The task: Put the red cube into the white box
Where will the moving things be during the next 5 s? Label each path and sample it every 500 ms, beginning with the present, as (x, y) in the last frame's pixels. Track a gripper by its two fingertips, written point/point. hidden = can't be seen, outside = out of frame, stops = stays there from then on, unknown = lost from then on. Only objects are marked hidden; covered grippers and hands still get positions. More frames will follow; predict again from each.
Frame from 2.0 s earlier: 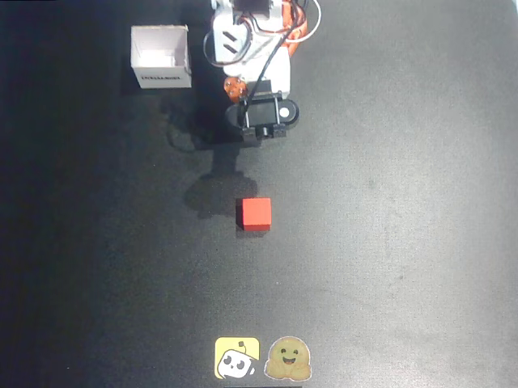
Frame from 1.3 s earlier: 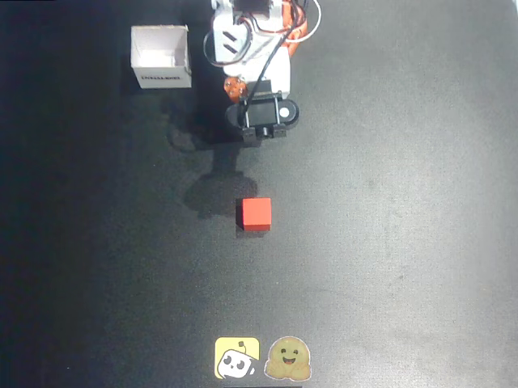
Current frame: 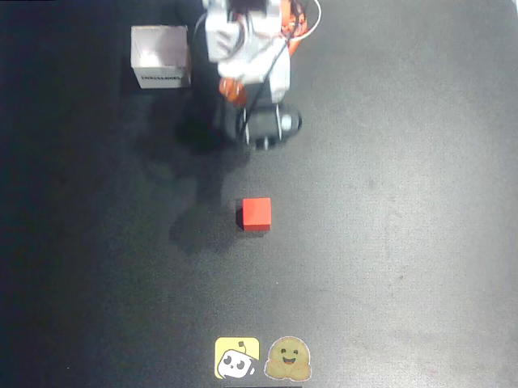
red cube: (257, 213) (257, 213) (257, 213) (257, 213) (257, 213) (259, 213) (250, 204) (189, 141) (154, 88) (147, 58) (149, 43)
gripper: (261, 116)/(261, 116) (260, 172)/(260, 172) (261, 193)/(254, 195) (272, 200)/(234, 209) (278, 207)/(241, 216) (278, 207)/(262, 211) (264, 190)/(248, 193) (217, 142)/(202, 134) (171, 87)/(160, 75) (163, 63)/(153, 51) (169, 53)/(160, 40)

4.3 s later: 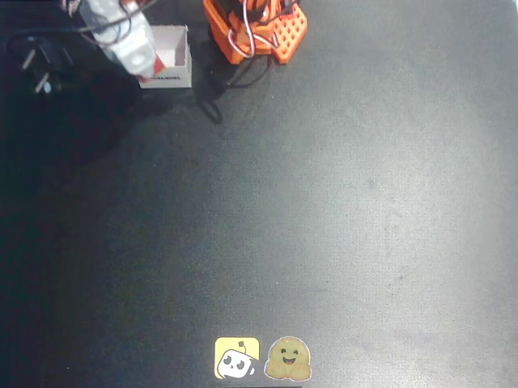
red cube: (148, 66) (146, 44) (154, 42) hidden hidden (155, 53) stops
gripper: (165, 73)/(155, 61) (164, 54)/(155, 42) (174, 50)/(165, 38) (174, 49)/(159, 30) (165, 50)/(165, 50) (193, 193)/(193, 193) (245, 232)/(245, 232) (251, 180)/(251, 180) (250, 161)/(250, 161) (254, 143)/(254, 143) (256, 125)/(256, 125)

